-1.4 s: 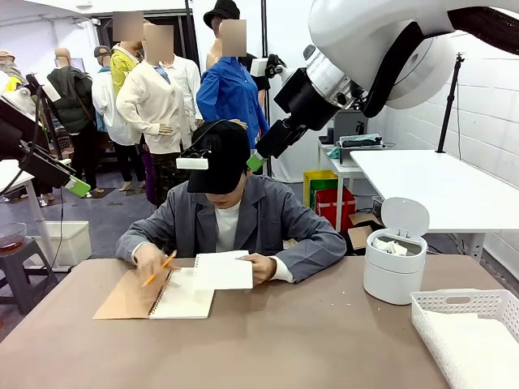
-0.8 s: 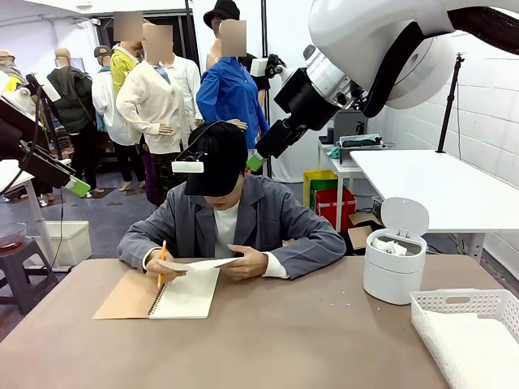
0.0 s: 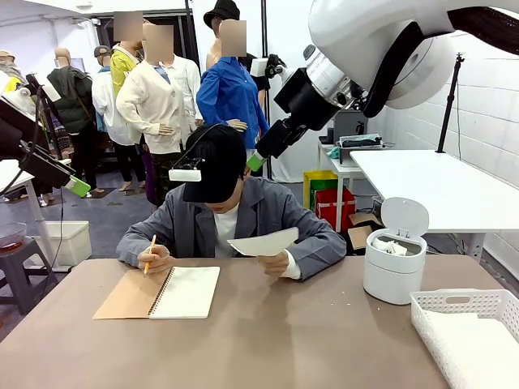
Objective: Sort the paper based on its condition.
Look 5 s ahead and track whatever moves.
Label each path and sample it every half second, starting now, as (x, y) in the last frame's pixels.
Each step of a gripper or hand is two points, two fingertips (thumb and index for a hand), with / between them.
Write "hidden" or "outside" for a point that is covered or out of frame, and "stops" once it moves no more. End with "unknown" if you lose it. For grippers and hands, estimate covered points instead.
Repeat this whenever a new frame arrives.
flat white paper sheet: (264, 242) (270, 240) (276, 237) (280, 235) stops
orange pencil: (149, 256) (160, 260) (171, 264) (178, 266) (180, 265) (182, 265) (179, 264) (175, 263) (176, 262) (183, 264) (181, 264)
hand on the left: (157, 257)/(170, 261) (168, 263)/(176, 268) (179, 268)/(182, 275) (186, 271)/(186, 280) (187, 271)/(188, 280) (188, 271)/(190, 280) (185, 270)/(186, 279) (182, 269)/(182, 278) (183, 270)/(183, 278) (191, 271)/(193, 279) (189, 271)/(191, 279)
hand on the right: (262, 250)/(257, 258) (265, 248)/(260, 256) (269, 246)/(263, 254) stops
robot's right gripper: (272, 157)/(251, 167) (272, 157)/(251, 167) (275, 159)/(253, 168) (296, 174)/(269, 175) (333, 207)/(302, 201) (346, 220)/(314, 213) (338, 228)/(304, 213) (319, 239)/(289, 211) (309, 247)/(284, 216) (306, 252)/(281, 220) (303, 250)/(288, 231)

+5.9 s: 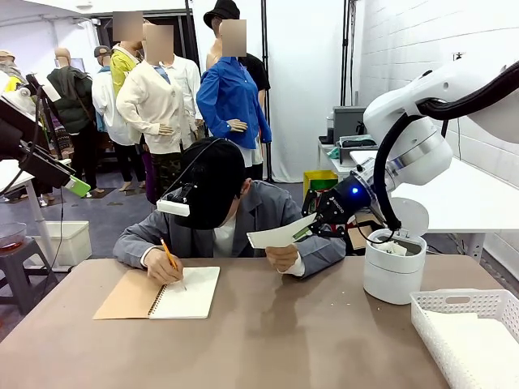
flat white paper sheet: (281, 233) (317, 227) (352, 221) (408, 199) (446, 217) (453, 235) (460, 254) (468, 275) (479, 311) (484, 329) (483, 334)
hand on the left: (180, 270)/(181, 279) (182, 269)/(182, 276) (183, 267)/(184, 274) (187, 262)/(188, 269) (186, 266)/(187, 272) (187, 264)/(188, 271) (187, 262)/(189, 269) stops
hand on the right: (272, 244)/(266, 251) (266, 256)/(258, 262) (260, 268)/(250, 273) (255, 277)/(243, 282) stops
robot's right gripper: (292, 238)/(292, 238) (293, 215)/(293, 215) (342, 204)/(342, 203) (401, 181)/(401, 181) (436, 198)/(436, 198) (457, 232)/(456, 232) (450, 224)/(450, 224) (466, 260)/(466, 260) (481, 296)/(480, 296) (480, 322)/(476, 321) (507, 324)/(473, 314)

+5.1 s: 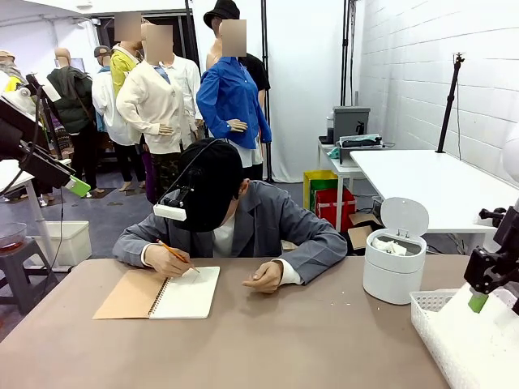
flat white paper sheet: (483, 336) (482, 350) stops
orange pencil: (178, 256) (179, 256) (179, 257) (179, 257) (179, 257) (178, 257) (167, 256) (140, 270) (142, 280) stops
hand on the left: (189, 260)/(191, 267) (189, 260)/(192, 267) (189, 261)/(192, 267) (189, 261)/(192, 267) (189, 261)/(192, 267) (189, 261)/(191, 267) (177, 260)/(180, 268) (147, 270)/(144, 285) (150, 281)/(144, 297) (151, 284)/(145, 299) (149, 287)/(144, 302)
hand on the right: (254, 278)/(242, 284) (254, 278)/(242, 284) (254, 278)/(242, 284) (254, 278)/(242, 284) (254, 278)/(242, 284) (254, 278)/(242, 284) (249, 276)/(240, 284) (207, 289)/(204, 306) (193, 297)/(190, 310) (196, 294)/(191, 302) (197, 290)/(194, 297)
robot's right gripper: (515, 322)/(476, 312) outside/(499, 295) outside/(496, 276) outside/(496, 277) (514, 258)/(470, 265) (419, 213)/(391, 223) (349, 189)/(328, 197) (309, 172)/(288, 180) (304, 172)/(282, 181) (300, 173)/(279, 182) (291, 164)/(269, 172)

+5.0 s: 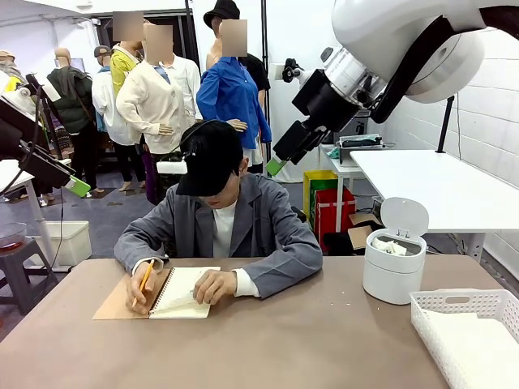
white notebook page with pencil marks: (186, 289) (186, 289) (188, 284) (189, 283) (212, 271) (223, 260) (228, 246) (232, 237) (250, 235) (282, 243) (318, 291)
orange pencil: (143, 284) (144, 284) (145, 285) (146, 285) (147, 284) (163, 267) (213, 248) (222, 234) (214, 231) (201, 233) (192, 241)
hand on the left: (149, 287)/(144, 302) (150, 288)/(144, 304) (151, 290)/(146, 305) (152, 290)/(147, 305) (154, 289)/(149, 303) (174, 263)/(174, 279) (221, 237)/(226, 255) (229, 225)/(240, 231) (220, 225)/(221, 229) (207, 226)/(199, 230) (200, 233)/(200, 246)
hand on the right: (197, 290)/(194, 297) (191, 280)/(187, 292) (203, 281)/(196, 291) (204, 276)/(199, 284) (227, 271)/(218, 281) (229, 267)/(232, 275) (232, 235)/(225, 247) (233, 217)/(222, 219) (250, 213)/(243, 216) (276, 226)/(275, 237) (292, 274)/(304, 287)

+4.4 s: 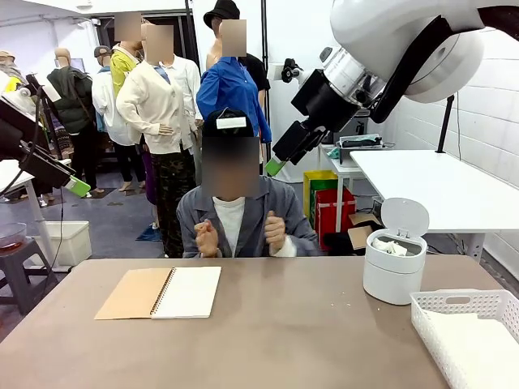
white notebook page with pencil marks: (273, 232) (317, 289) (320, 297) stops
orange pencil: (204, 231) (192, 241) (190, 241) (194, 241) (197, 240) hidden hidden hidden hidden hidden hidden
hand on the left: (208, 224)/(199, 226) (201, 233)/(200, 246) (197, 233)/(200, 246) (199, 234)/(202, 247) (201, 236)/(203, 248) outside outside outside outside outside outside
hand on the right: (271, 212)/(266, 222) (297, 283)/(309, 297) (274, 237)/(285, 245) (261, 257)/(265, 268) (259, 261)/(261, 274) outside outside outside outside outside outside
robot's right gripper: (291, 163)/(269, 172) (291, 163)/(269, 172) (291, 163)/(269, 172) (291, 163)/(269, 172) (291, 163)/(269, 172) (308, 204)/(292, 217) (323, 249)/(311, 269) (320, 263)/(310, 287) (320, 264)/(309, 288) (309, 277)/(302, 303) (310, 277)/(307, 304)

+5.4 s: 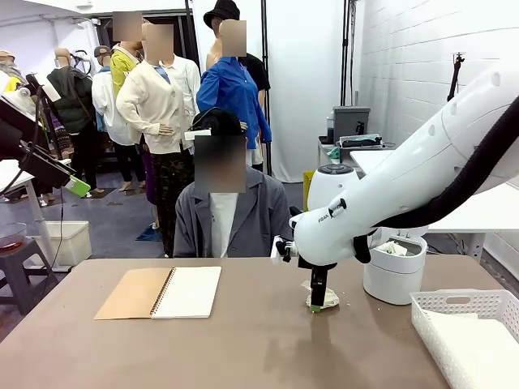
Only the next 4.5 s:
white notebook page with pencil marks: (320, 297) (320, 297) (326, 293) (334, 279) (352, 250) (370, 227) (386, 230) (399, 232) (401, 235) (401, 240)
orange pencil: hidden hidden hidden hidden hidden hidden hidden hidden (175, 238) (162, 265)
hand on the left: outside outside outside outside outside outside outside outside (184, 240)/(190, 249) (173, 266)/(178, 276)
hand on the right: outside outside outside outside outside outside outside outside (233, 235)/(232, 241) (216, 268)/(219, 277)
robot's right gripper: (315, 284)/(313, 310) (316, 291)/(314, 315) (316, 299)/(315, 310) (322, 285)/(322, 285) (338, 249)/(338, 250) (359, 232)/(359, 232) (378, 232)/(378, 232) (388, 238)/(387, 239) (390, 235)/(387, 243) (392, 227)/(386, 246)

